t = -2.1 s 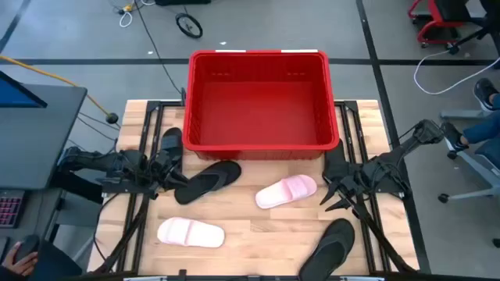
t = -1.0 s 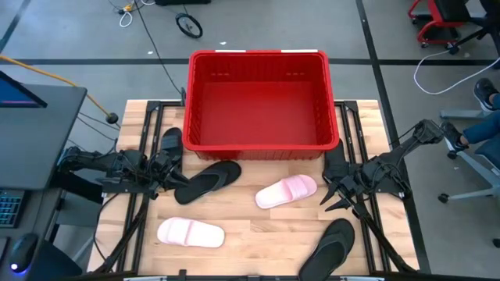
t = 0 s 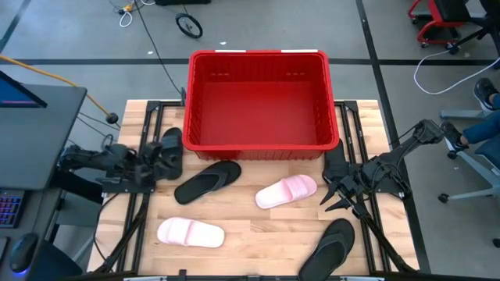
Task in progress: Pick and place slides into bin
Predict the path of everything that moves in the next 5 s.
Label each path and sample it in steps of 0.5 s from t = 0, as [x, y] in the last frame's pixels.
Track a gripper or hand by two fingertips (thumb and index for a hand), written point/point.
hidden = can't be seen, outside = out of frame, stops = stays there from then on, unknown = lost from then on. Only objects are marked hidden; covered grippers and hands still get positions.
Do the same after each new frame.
black flip-flop: [208, 182] [208, 182] [208, 182] [208, 182] [208, 182] [208, 182] [208, 182] [208, 181] [210, 175] [218, 145] [225, 116]
robot's left gripper: [182, 172]/[179, 173] [190, 165]/[188, 167] [206, 182]/[206, 184] [202, 199]/[202, 200] [211, 200]/[212, 201] [209, 193]/[214, 199] [204, 189]/[213, 198] [209, 190]/[216, 195] [217, 192]/[218, 192] [240, 204]/[240, 204] [233, 111]/[233, 111]
robot's right gripper: [325, 211]/[320, 205] [322, 211]/[318, 205] [322, 210]/[318, 205] [332, 186]/[327, 179] [324, 187]/[317, 177] [307, 186]/[301, 176] [292, 194]/[288, 184] [288, 190]/[284, 180] stops

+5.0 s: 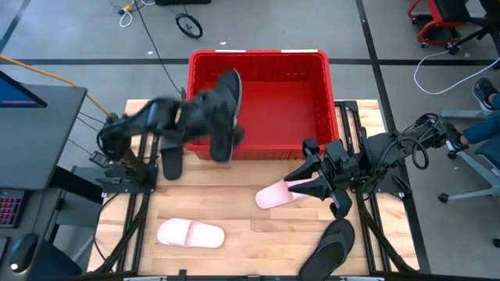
black flip-flop: [225, 116] [220, 112] [214, 108] stops
black flip-flop: [327, 251] [327, 251] [327, 251] [327, 251] [327, 251] [327, 251] [327, 251] [327, 251] [327, 251] [327, 251] [301, 199]
robot's left gripper: [233, 111]/[233, 111] [230, 103]/[230, 103] [218, 100]/[219, 100] [222, 107]/[224, 107] [221, 98]/[227, 99] [229, 85]/[235, 86] [259, 71]/[264, 73] [270, 92]/[274, 97] [276, 106]/[279, 110] [280, 124]/[282, 128] [262, 120]/[262, 122]
robot's right gripper: [288, 190]/[284, 181] [287, 191]/[283, 182] [286, 192]/[283, 183] [286, 192]/[283, 183] [290, 196]/[289, 189] [301, 235]/[303, 229] [312, 251]/[320, 242] [337, 255]/[348, 249] [341, 244]/[352, 240] [338, 242]/[340, 241] [310, 238]/[310, 238]

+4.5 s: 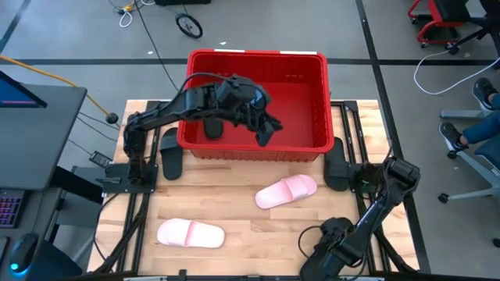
black flip-flop: [327, 251] [301, 199] [276, 146] [250, 93] [245, 101] [242, 110] [241, 106] [234, 105] stops
hand on the right: outside outside outside [273, 269]/[284, 264] [263, 249]/[275, 243] [260, 244]/[270, 238] [259, 242]/[270, 235] [260, 248]/[271, 243] outside outside outside
robot's left gripper: [280, 124]/[282, 128] [262, 120]/[262, 122] [217, 72]/[216, 74] [222, 59]/[223, 61] [235, 66]/[235, 67] [251, 74]/[251, 75] [256, 82]/[256, 84] [257, 92]/[257, 93] [240, 108]/[241, 110] [251, 151]/[253, 157] [289, 207]/[294, 214]
robot's right gripper: [338, 242]/[340, 241] [310, 238]/[310, 238] [271, 106]/[271, 106] [253, 77]/[253, 77] [249, 87]/[249, 87] [241, 95]/[242, 92] [238, 90]/[243, 84] [236, 81]/[241, 75] [245, 104]/[247, 97] [280, 136]/[282, 127] [302, 179]/[306, 170]

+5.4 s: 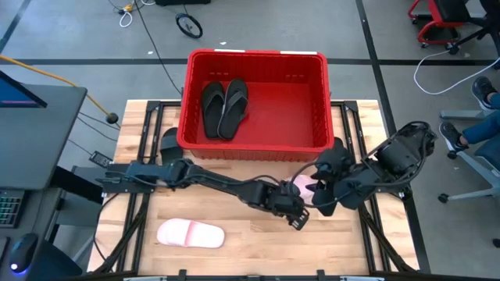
pink slide: [286, 191] [286, 191] [286, 191] [289, 191] [293, 191] [295, 191] stops
robot's left gripper: [292, 207]/[298, 211] [293, 200]/[299, 204] [289, 196]/[294, 200] [295, 192]/[301, 196] [297, 193]/[301, 195] [300, 200]/[304, 203] [303, 193]/[307, 197] [307, 190]/[311, 194] [311, 183]/[315, 187] [310, 191]/[311, 192] [308, 190]/[306, 195]

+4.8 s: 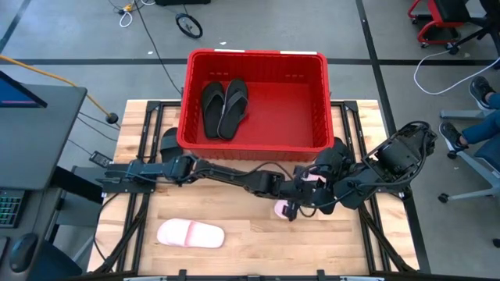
pink slide: [298, 193] [298, 193] [298, 193] [295, 185] [286, 188] [280, 164] [276, 111] [269, 98] [265, 102] [262, 103] [259, 104]
hand on the left: outside outside outside outside outside outside outside [257, 270]/[244, 266] [254, 261]/[241, 254] stops
robot's left gripper: [309, 191]/[309, 194] [309, 182]/[304, 192] [309, 182]/[304, 192] [306, 172]/[305, 176] [292, 189]/[292, 190] [271, 150]/[271, 150] [265, 81]/[265, 81] [260, 87]/[260, 87] [256, 91]/[257, 93] [252, 89]/[257, 94] [258, 94]/[264, 103]

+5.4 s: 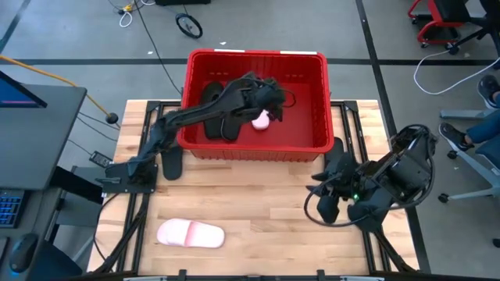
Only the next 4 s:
pink slide: [191, 233] [191, 233] [191, 233] [191, 233] [190, 233] [191, 229] [193, 224] [227, 218] [271, 134]
robot's left gripper: [264, 83]/[272, 93] [244, 132]/[252, 142] [211, 177]/[215, 187] [205, 190]/[208, 199] [205, 193]/[207, 199] [205, 193]/[207, 199] [206, 191]/[208, 197] [207, 189]/[209, 192] [211, 182]/[213, 184]
robot's right gripper: [307, 188]/[313, 178] [285, 229]/[289, 218] [234, 248]/[234, 238] [226, 250]/[219, 244] [224, 240]/[215, 230] [222, 242]/[218, 237] [222, 243]/[221, 242] [247, 241]/[247, 241] [291, 130]/[291, 130]

